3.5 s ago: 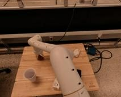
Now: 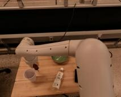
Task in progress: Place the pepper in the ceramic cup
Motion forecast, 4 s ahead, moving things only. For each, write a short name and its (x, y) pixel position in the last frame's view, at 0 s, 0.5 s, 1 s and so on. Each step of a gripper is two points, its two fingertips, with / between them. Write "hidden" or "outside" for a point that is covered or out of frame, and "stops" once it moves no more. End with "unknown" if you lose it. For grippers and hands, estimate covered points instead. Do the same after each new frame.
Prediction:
dark red pepper: (36, 67) (35, 70) (34, 72) (33, 71) (31, 70) (26, 71) (23, 73) (26, 72) (26, 72)
white cup: (30, 75) (30, 75) (28, 76) stops
robot's right gripper: (35, 67)/(35, 68) (35, 70)/(34, 70) (34, 73)/(33, 73) (33, 72)/(32, 72) (31, 71)/(30, 71) (24, 72)/(23, 73) (24, 73)/(21, 75) (31, 70)/(19, 77) (32, 69)/(18, 79)

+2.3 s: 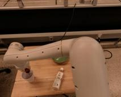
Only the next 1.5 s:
dark red pepper: (27, 71) (23, 72) (25, 72) (26, 72)
robot's right gripper: (27, 71)/(26, 72) (23, 74)/(22, 74) (28, 71)/(21, 76) (32, 69)/(17, 79)

